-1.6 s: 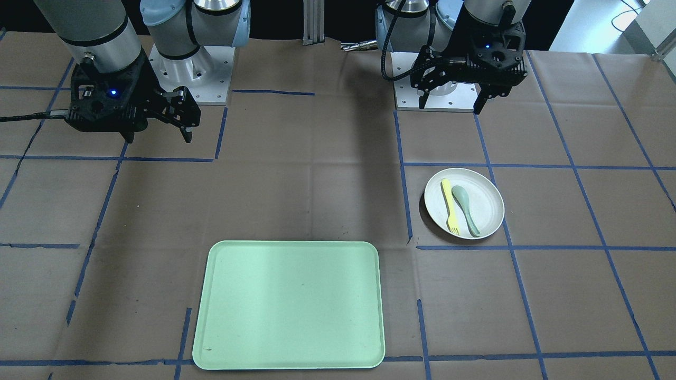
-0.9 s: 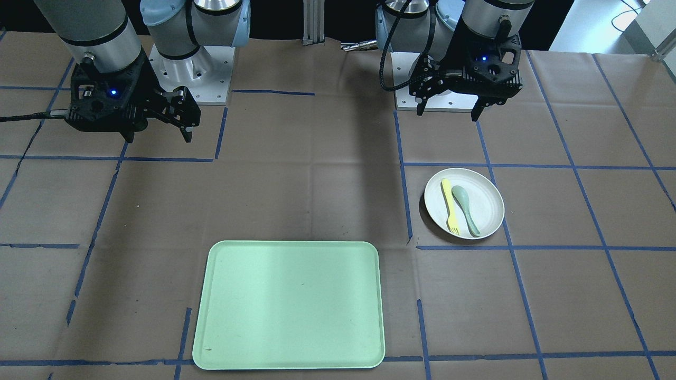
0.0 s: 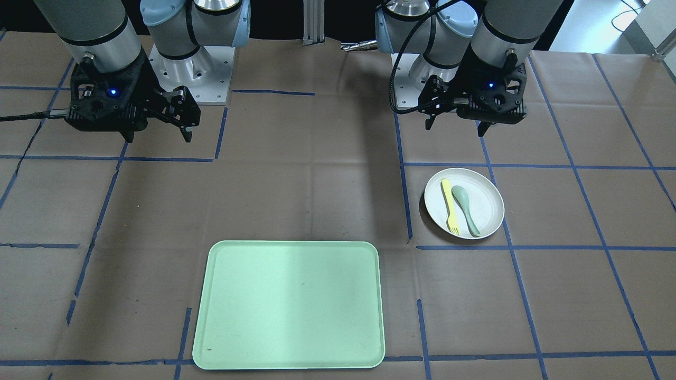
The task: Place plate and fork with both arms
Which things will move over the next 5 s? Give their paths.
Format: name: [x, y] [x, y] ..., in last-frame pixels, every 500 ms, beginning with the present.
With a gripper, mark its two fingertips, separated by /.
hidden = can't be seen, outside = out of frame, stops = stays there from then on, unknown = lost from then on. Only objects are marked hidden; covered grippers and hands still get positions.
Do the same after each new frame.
robot's left gripper: [478, 134]/[431, 127] [512, 153]/[469, 148] [527, 168]/[491, 164] [520, 197]/[492, 192] [514, 207]/[491, 201] [513, 210]/[492, 204] [507, 205]/[496, 203] [508, 202]/[496, 200] [504, 202]/[494, 201] stops

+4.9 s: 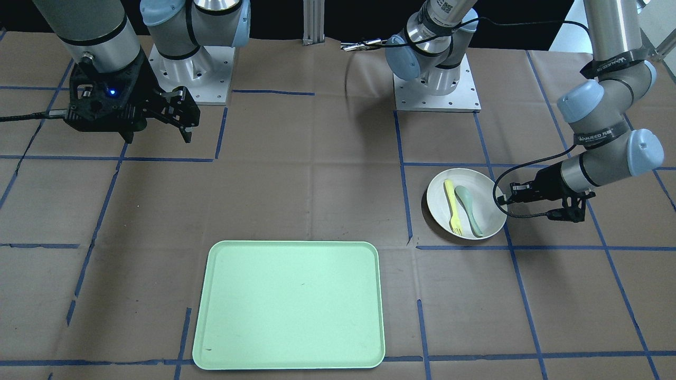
white round plate: [467, 204] [464, 206] [449, 214] [399, 238] [357, 260] [332, 275] [306, 290] [303, 294] [300, 297] stops
yellow plastic fork: [453, 207] [452, 210] [437, 219] [388, 244] [346, 266] [321, 281] [296, 296] [292, 299] [289, 301] stops
grey-green spoon: [468, 210] [465, 213] [450, 221] [403, 246] [361, 267] [336, 284] [311, 300] [308, 303] [305, 306] stops
robot's left gripper: [499, 202]/[497, 202] [501, 202]/[500, 202] [490, 209]/[488, 209] [444, 226]/[442, 226] [391, 257]/[389, 257] [358, 273]/[357, 273] [351, 287]/[349, 287] [342, 295]/[341, 295] [352, 290]/[335, 289] [403, 227]/[365, 224] [448, 143]/[404, 139]

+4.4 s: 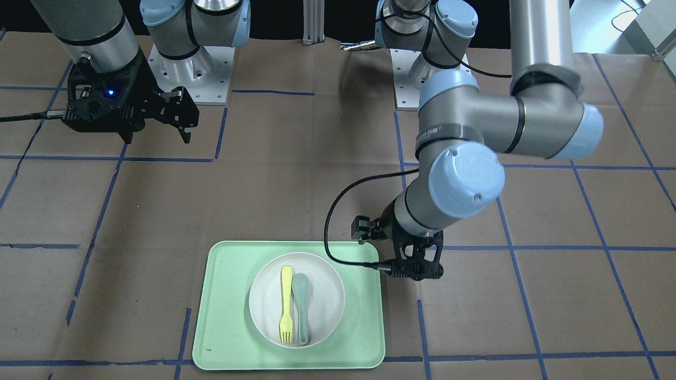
robot's left gripper: [395, 241]/[361, 238] [441, 150]/[397, 146] [463, 124]/[418, 121] [477, 118]/[429, 115] stops
robot's right gripper: [186, 141]/[133, 141] [186, 141]/[132, 141] [185, 143]/[131, 143] [195, 179]/[140, 179] [267, 253]/[213, 254] [300, 287]/[249, 289] [300, 293]/[253, 295] [295, 298]/[258, 300] [291, 298]/[267, 299] [291, 297]/[271, 299] [292, 297]/[272, 298]

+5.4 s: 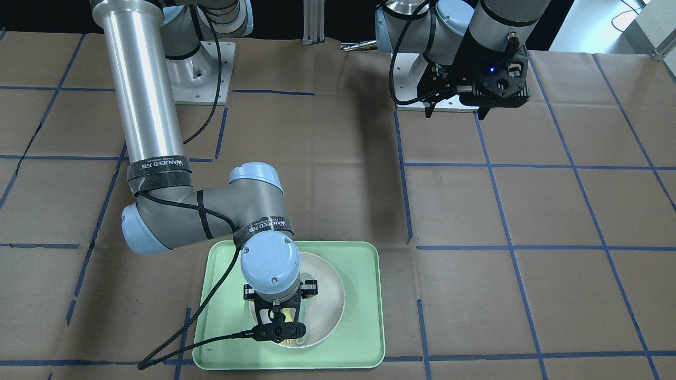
yellow plastic fork: [286, 304] [286, 304] [286, 303] [285, 299] [283, 295] [251, 291] [231, 292] [229, 296] stops
robot's right gripper: [293, 297]/[274, 298] [293, 298]/[274, 299] [289, 298]/[278, 299] [289, 299]/[282, 299] [290, 289]/[282, 289] [265, 284]/[257, 283] [229, 288]/[220, 287] [229, 289]/[221, 289] [232, 292]/[219, 291] [237, 293]/[193, 290] [214, 245]/[162, 245]

